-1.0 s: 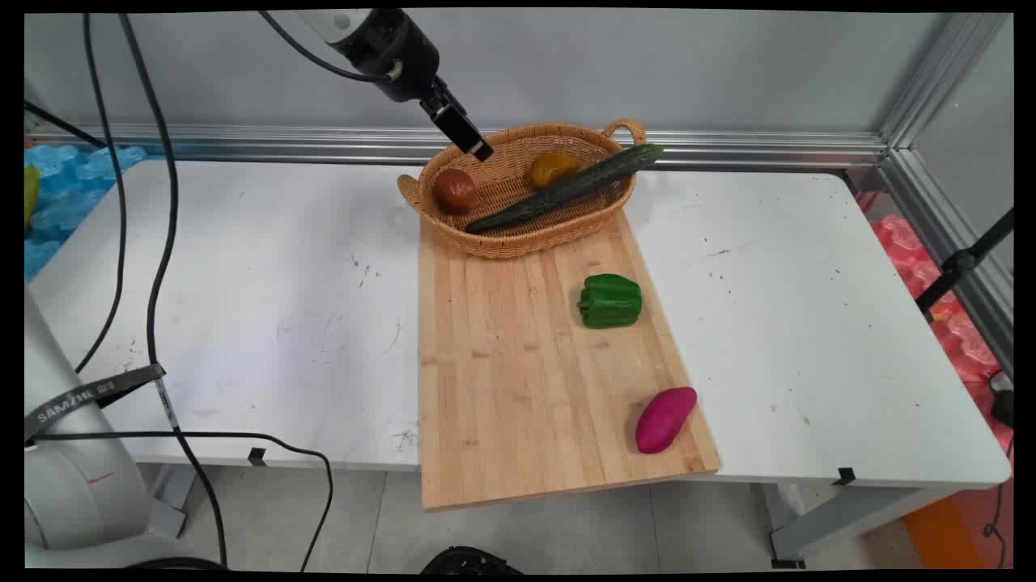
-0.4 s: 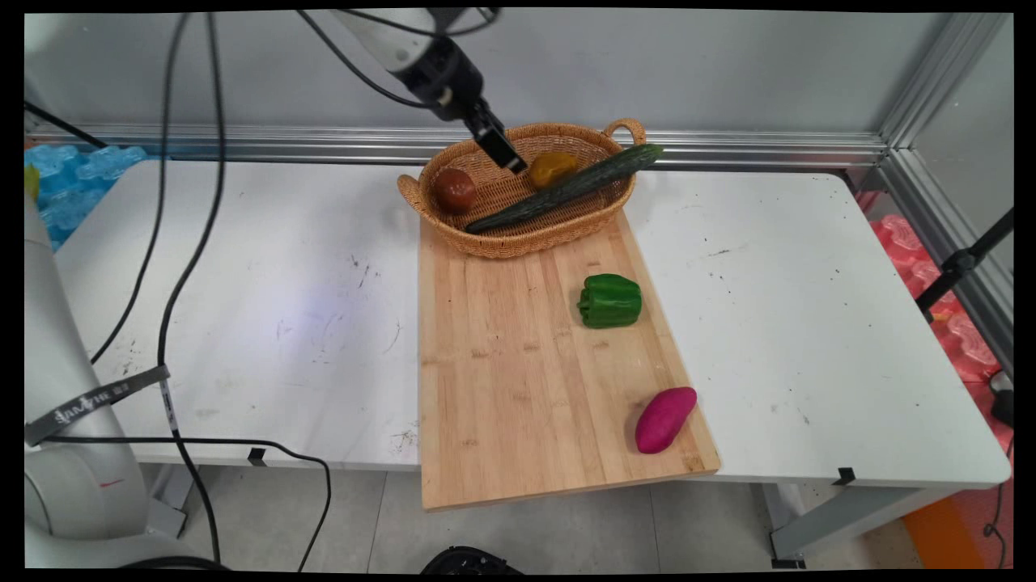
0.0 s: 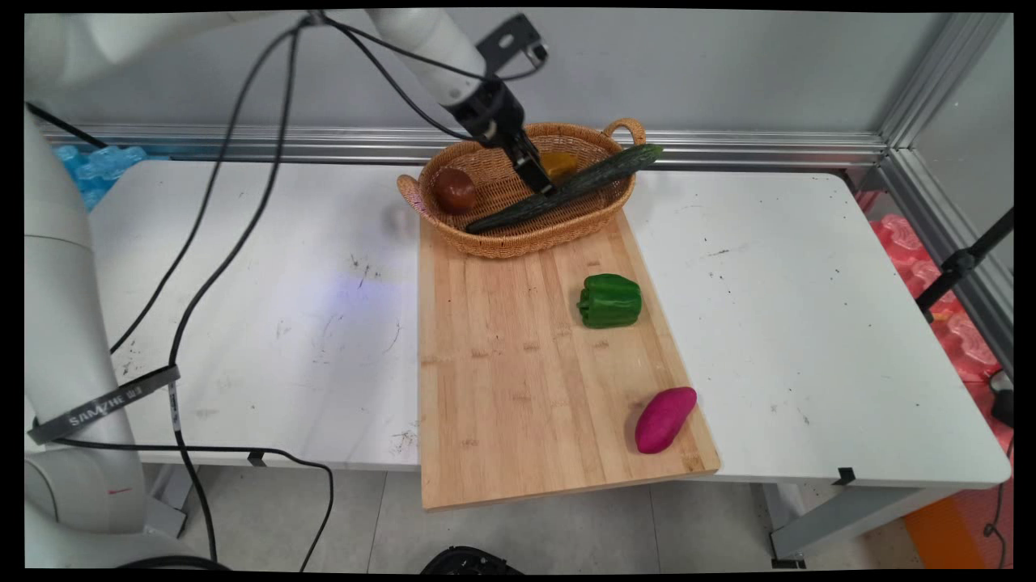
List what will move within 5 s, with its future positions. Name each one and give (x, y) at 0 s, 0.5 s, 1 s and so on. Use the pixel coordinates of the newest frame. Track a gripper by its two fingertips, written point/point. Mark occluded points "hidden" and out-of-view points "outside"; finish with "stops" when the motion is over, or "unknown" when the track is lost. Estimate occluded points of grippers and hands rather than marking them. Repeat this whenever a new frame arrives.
long green cucumber: (565, 189) (565, 189) (568, 192) (566, 165) (583, 122) (600, 111) (607, 155) (597, 226) (571, 301) (552, 350) (540, 381)
robot gripper: (549, 194)/(539, 179) (570, 211)/(554, 184) (567, 204)/(555, 186) (566, 177)/(557, 160) (584, 136)/(573, 120) (602, 127)/(591, 110) (610, 173)/(598, 150) (601, 243)/(588, 218) (578, 318)/(565, 293) (561, 368)/(548, 342) (550, 398)/(537, 372)

